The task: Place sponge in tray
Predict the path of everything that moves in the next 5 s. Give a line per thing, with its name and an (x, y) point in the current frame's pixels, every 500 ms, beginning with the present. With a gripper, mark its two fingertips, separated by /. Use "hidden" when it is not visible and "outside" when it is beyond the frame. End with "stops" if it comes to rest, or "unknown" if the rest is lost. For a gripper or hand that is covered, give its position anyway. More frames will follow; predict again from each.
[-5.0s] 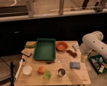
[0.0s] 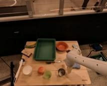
robot's right gripper: (69, 73)/(64, 62) (67, 73)/(63, 63) (66, 73)/(62, 64) (66, 72)/(63, 66) (64, 68)/(63, 67) (64, 69)/(62, 65) (64, 72)/(61, 64) (62, 68)/(60, 64) (63, 71)/(59, 63) (60, 66)/(59, 62) (59, 65)/(58, 63)

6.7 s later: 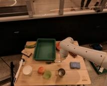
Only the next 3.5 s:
robot's right gripper: (64, 65)/(60, 56) (70, 68)/(67, 57) (74, 71)/(71, 60) (78, 74)/(75, 64) (77, 71)/(76, 67) (77, 69)/(77, 69) (76, 67)/(76, 66) (74, 65)/(74, 65)

